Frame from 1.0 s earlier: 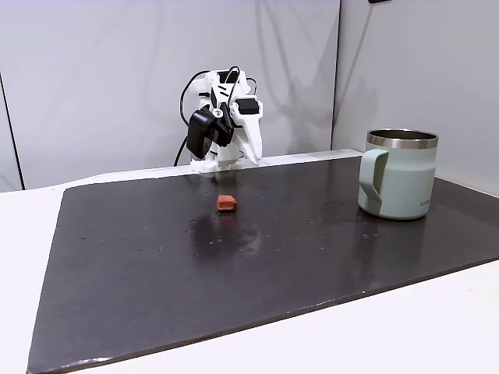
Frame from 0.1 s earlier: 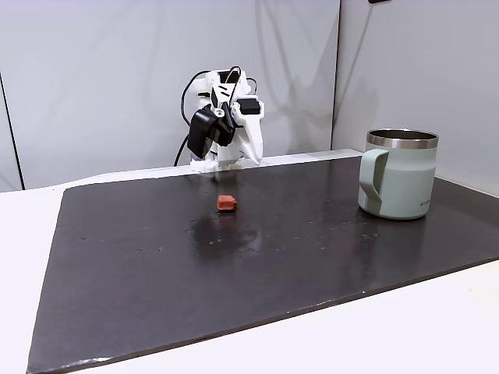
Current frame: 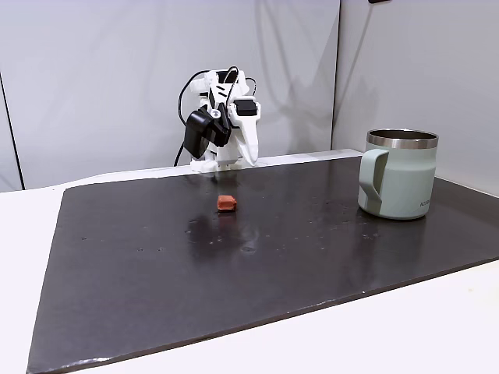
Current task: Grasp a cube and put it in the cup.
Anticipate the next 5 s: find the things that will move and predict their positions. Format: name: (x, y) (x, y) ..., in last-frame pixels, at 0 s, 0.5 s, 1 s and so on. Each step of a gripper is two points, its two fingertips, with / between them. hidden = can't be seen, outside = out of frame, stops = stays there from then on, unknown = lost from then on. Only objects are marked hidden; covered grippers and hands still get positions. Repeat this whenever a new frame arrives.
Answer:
gripper: (253, 167)/(253, 167) (247, 128)/(247, 128) (241, 114)/(241, 114) (240, 127)/(240, 127) (237, 141)/(237, 141) (235, 149)/(235, 148) (234, 157)/(233, 158) (234, 174)/(234, 178) (224, 194)/(223, 202) (224, 206)/(223, 215) (224, 212)/(223, 222)

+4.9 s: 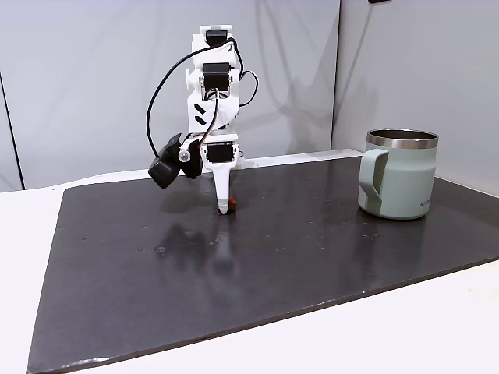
small red cube: (227, 203) (227, 203) (226, 201) (237, 152) (250, 107) (278, 90) (325, 82) (361, 94) (394, 107) (399, 109) hidden
gripper: (223, 211)/(223, 222) (224, 213)/(224, 219) (223, 210)/(223, 214) (235, 171)/(235, 172) (244, 119)/(246, 114) (273, 103)/(275, 98) (325, 91)/(331, 85) (361, 102)/(369, 96) (393, 114)/(402, 108) (395, 117)/(405, 112) (389, 120)/(414, 106)

